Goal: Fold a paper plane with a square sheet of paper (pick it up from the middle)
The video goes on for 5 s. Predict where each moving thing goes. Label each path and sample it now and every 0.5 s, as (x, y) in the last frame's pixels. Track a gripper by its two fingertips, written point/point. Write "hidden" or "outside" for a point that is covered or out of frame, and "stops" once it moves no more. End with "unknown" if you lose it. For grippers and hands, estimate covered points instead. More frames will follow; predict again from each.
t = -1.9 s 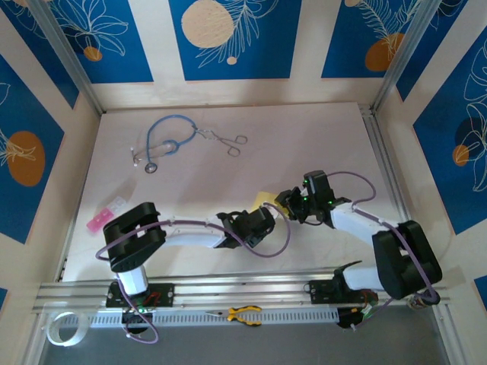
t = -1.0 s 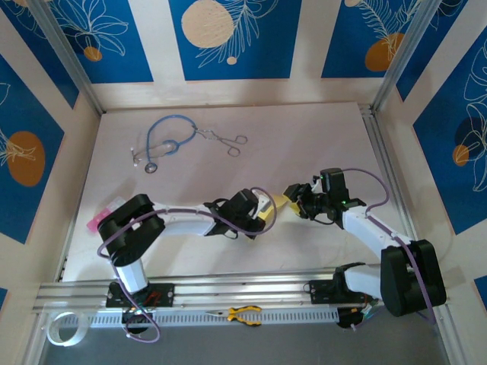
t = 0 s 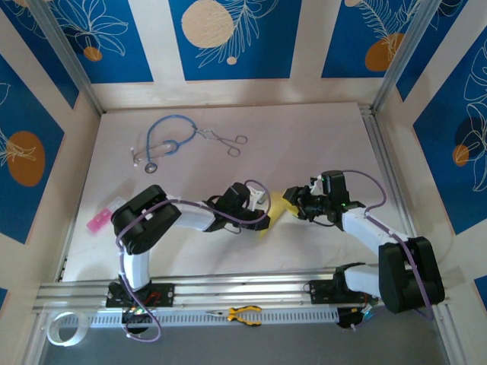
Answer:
robot's right gripper: (282, 198)/(287, 206) (282, 200)/(287, 207) (283, 202)/(288, 208) (284, 205)/(287, 209) (284, 208)/(284, 208) (281, 206)/(281, 206) stops

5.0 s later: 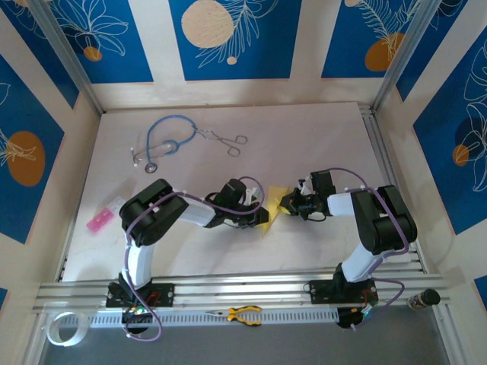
robot's left gripper: (268, 221)/(270, 221) (266, 224)/(269, 223) (265, 225)/(268, 224) (263, 227)/(267, 226) (263, 227)/(265, 227) (260, 228)/(264, 228) (260, 229)/(261, 229) (260, 230)/(263, 229) (266, 217)/(267, 217) (274, 215)/(275, 215) (267, 217)/(268, 217)

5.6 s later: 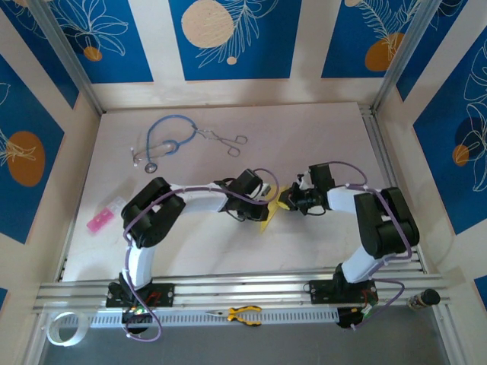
robot's right gripper: (278, 201)/(278, 202) (282, 198)/(282, 198) (277, 204)/(277, 204) (284, 198)/(284, 198) (286, 191)/(286, 191) (292, 182)/(293, 183) (275, 204)/(276, 204) (272, 214)/(273, 214) (273, 213)/(273, 213) stops

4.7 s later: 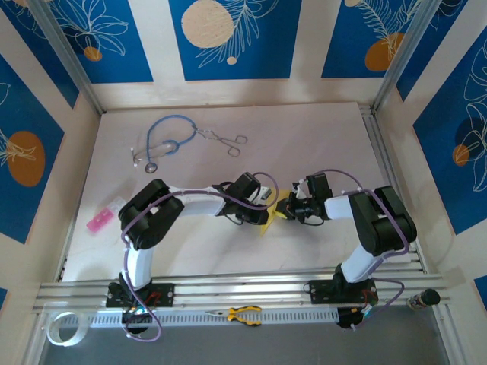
robot's left gripper: (266, 222)/(266, 222) (266, 222)/(266, 222) (266, 223)/(266, 223) (262, 223)/(262, 223) (275, 223)/(275, 223) (272, 229)/(272, 229) (268, 232)/(268, 232) (259, 238)/(259, 238) (256, 232)/(256, 232) (269, 223)/(270, 223) (266, 226)/(266, 226)

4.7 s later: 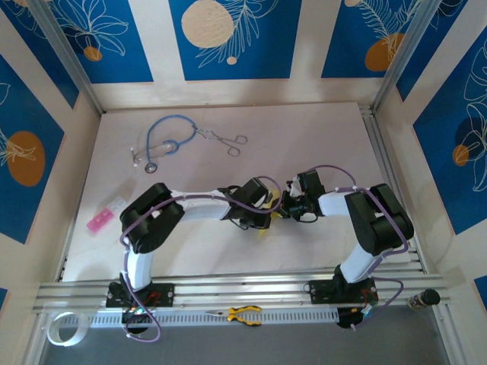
robot's left gripper: (266, 225)/(267, 225) (266, 226)/(266, 226) (266, 226)/(266, 226) (266, 226)/(266, 226) (266, 226)/(266, 226) (266, 227)/(266, 227) (264, 229)/(265, 229) (252, 214)/(256, 214) (257, 218)/(259, 218) (256, 223)/(260, 222) (257, 224)/(262, 223)
robot's right gripper: (271, 210)/(271, 210) (275, 206)/(275, 206) (271, 218)/(271, 218) (284, 205)/(284, 205) (281, 198)/(281, 198) (293, 189)/(293, 189) (293, 184)/(294, 185) (284, 213)/(286, 214) (280, 219)/(282, 220) (277, 221)/(279, 222) (273, 221)/(275, 222)

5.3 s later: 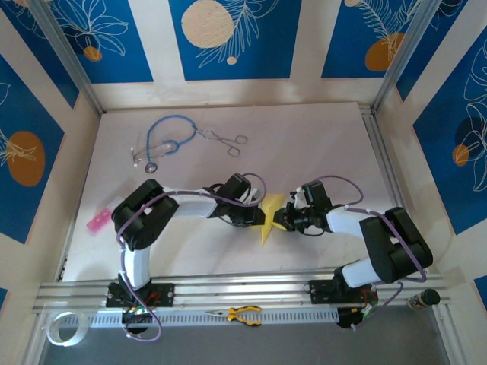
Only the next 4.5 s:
yellow folded paper: (270, 211) (271, 210) (265, 208) (259, 205) stops
robot's left gripper: (261, 225)/(265, 224) (266, 223)/(267, 223) (255, 217)/(256, 217) (254, 217)/(254, 217) (254, 217)/(254, 217) (254, 216)/(255, 216) (252, 216)/(256, 216) (250, 216)/(257, 216) (248, 212)/(258, 213) (249, 211)/(258, 212)
robot's right gripper: (272, 221)/(274, 222) (272, 221)/(274, 223) (271, 213)/(276, 217) (259, 208)/(266, 213) (258, 207)/(266, 212) (261, 209)/(266, 212) (264, 211)/(265, 211) stops

